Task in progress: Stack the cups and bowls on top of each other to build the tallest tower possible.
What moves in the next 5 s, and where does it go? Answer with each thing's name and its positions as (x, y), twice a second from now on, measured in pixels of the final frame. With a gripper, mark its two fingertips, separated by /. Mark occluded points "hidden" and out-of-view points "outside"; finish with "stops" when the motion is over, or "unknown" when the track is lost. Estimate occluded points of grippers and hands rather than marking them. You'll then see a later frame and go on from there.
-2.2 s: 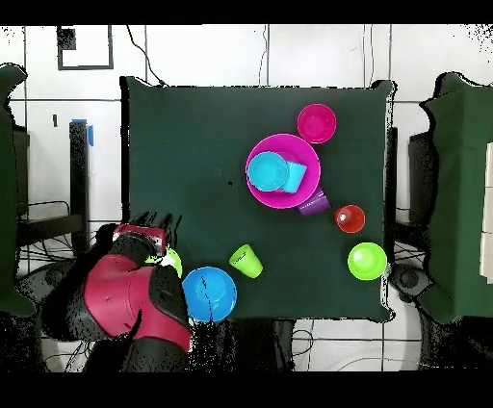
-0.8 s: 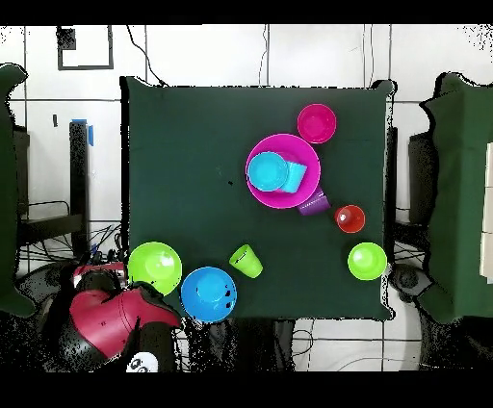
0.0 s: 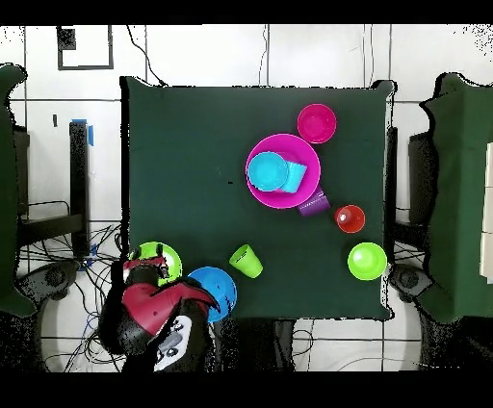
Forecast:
gripper: (141, 247)/(157, 245) (161, 245)/(176, 243) (163, 229)/(177, 226) (163, 216)/(178, 213) (156, 211)/(171, 207) (138, 215)/(154, 211) (134, 225)/(151, 219) (125, 254)/(142, 249) (103, 283)/(119, 276) (118, 281)/(133, 275) (142, 263)/(157, 259)

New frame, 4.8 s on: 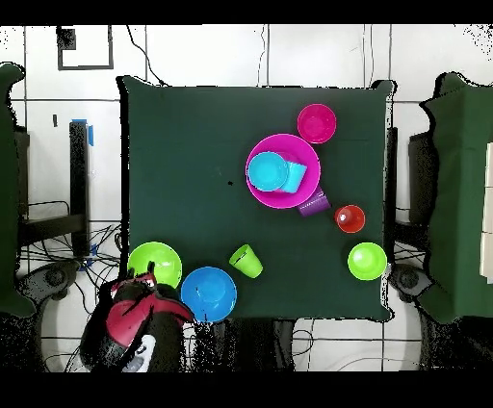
large green bowl: (155, 269) (155, 269) (157, 265) (161, 264) (161, 264) (161, 264) (162, 262) (163, 256) (162, 255) (156, 259) (157, 259)
gripper: (134, 269)/(149, 264) (151, 258)/(166, 254) (163, 254)/(176, 249) (165, 249)/(179, 244) (165, 243)/(178, 238) (164, 245)/(176, 239) (164, 244)/(176, 238) (174, 244)/(185, 239) (176, 245)/(187, 240) (176, 244)/(187, 239) (176, 239)/(188, 234)

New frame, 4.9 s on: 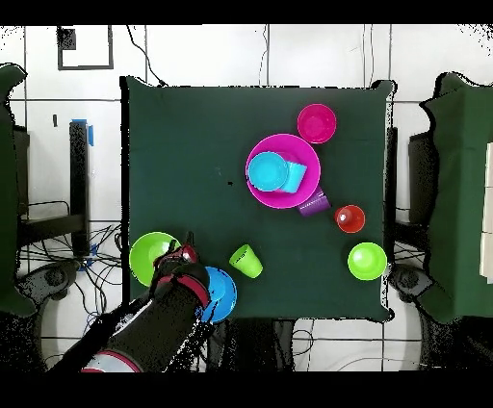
large green bowl: (157, 259) (158, 258) (158, 258) (158, 258) (158, 258) (157, 256) (156, 254) (156, 252) (163, 242) (150, 189) (132, 195)
gripper: (175, 241)/(187, 236) (175, 237)/(187, 231) (175, 237)/(187, 232) (174, 237)/(186, 231) (173, 239)/(184, 233) (175, 242)/(186, 236) (176, 239)/(182, 235) (176, 238)/(181, 235) (183, 235)/(184, 234) (181, 187)/(181, 187) (147, 179)/(147, 179)

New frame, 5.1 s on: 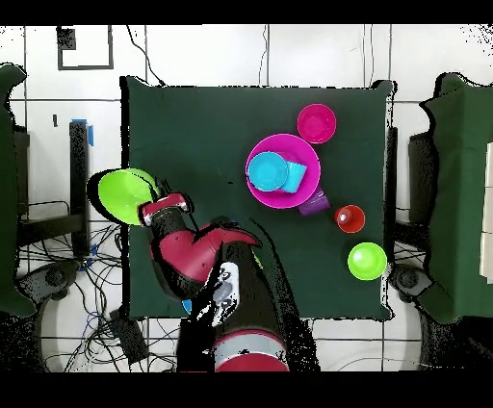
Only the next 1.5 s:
large green bowl: (128, 196) (158, 202) (190, 201) (185, 212)
gripper: (154, 180)/(154, 180) (182, 183)/(182, 183) (221, 187)/(221, 187) (218, 194)/(218, 194)

